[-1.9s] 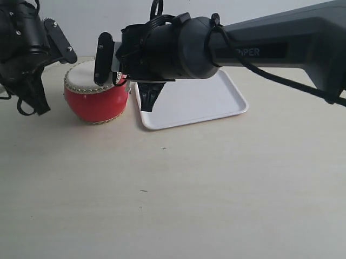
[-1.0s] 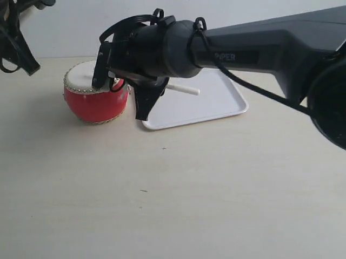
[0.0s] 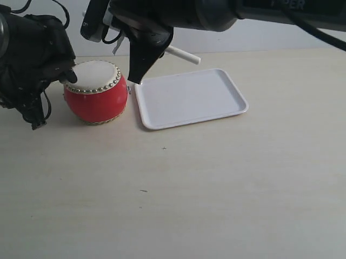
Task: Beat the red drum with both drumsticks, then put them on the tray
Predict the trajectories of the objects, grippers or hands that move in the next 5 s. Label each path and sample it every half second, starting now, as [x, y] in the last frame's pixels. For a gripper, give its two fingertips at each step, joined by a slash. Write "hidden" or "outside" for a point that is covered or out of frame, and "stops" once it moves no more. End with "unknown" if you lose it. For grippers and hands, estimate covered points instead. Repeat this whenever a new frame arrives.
white drumstick: hidden [46, 92] hidden hidden [51, 97] [42, 73] [29, 41] [68, 44] [140, 29] [164, 29] [167, 48]
white drumstick: [143, 39] [144, 39] [144, 55] [149, 79] [160, 36] [154, 49] [145, 81] [161, 50] [198, 21] [200, 25] [187, 46]
robot's left gripper: [5, 98]/[10, 106] [19, 101]/[23, 109] outside [3, 41]/[12, 49] [25, 110]/[30, 118] [21, 88]/[27, 95] outside/[5, 55] [55, 65]/[64, 71] [155, 32]/[163, 32] [162, 27]/[170, 26] [169, 59]/[176, 59]
robot's right gripper: [151, 47]/[155, 39] [152, 50]/[155, 41] [153, 75]/[156, 67] [161, 91]/[163, 83] [164, 24]/[168, 15] [158, 48]/[161, 40] [156, 106]/[158, 99] [157, 54]/[161, 46] [211, 19]/[217, 10] [197, 31]/[204, 26] [187, 68]/[193, 63]

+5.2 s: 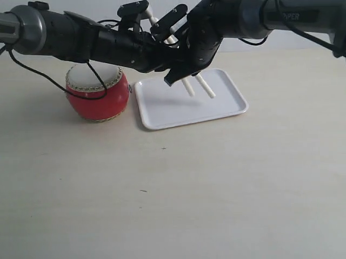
white drumstick: [170, 54] [172, 71] [178, 87] [179, 91] stops
white drumstick: [185, 58] [184, 71] [187, 86] [188, 90] stops
robot's left gripper: [174, 63]/[181, 63] [175, 76]/[181, 74] [175, 85]/[185, 81] [174, 92]/[185, 89] [175, 94]/[186, 91] [186, 49]/[186, 49] outside outside outside outside outside
robot's right gripper: [186, 73]/[191, 68] [185, 83]/[189, 78] [188, 89]/[192, 84] [188, 97]/[192, 92] [189, 101]/[200, 90] [185, 72]/[189, 69] outside outside outside outside outside

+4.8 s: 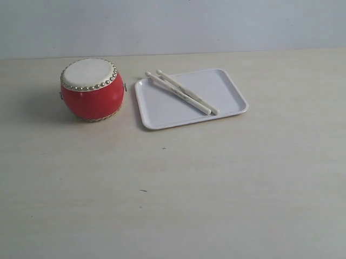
robot's left gripper: outside outside [0, 197]/[0, 197] [3, 201]/[4, 201] [0, 203]/[1, 204] outside outside outside outside outside outside

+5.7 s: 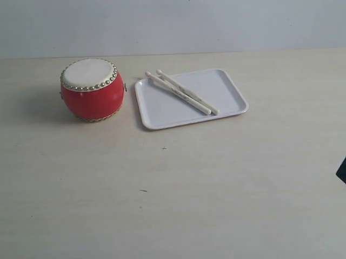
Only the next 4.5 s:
robot's right gripper: [343, 164]/[344, 164] outside [342, 173]/[342, 173] outside outside outside stops

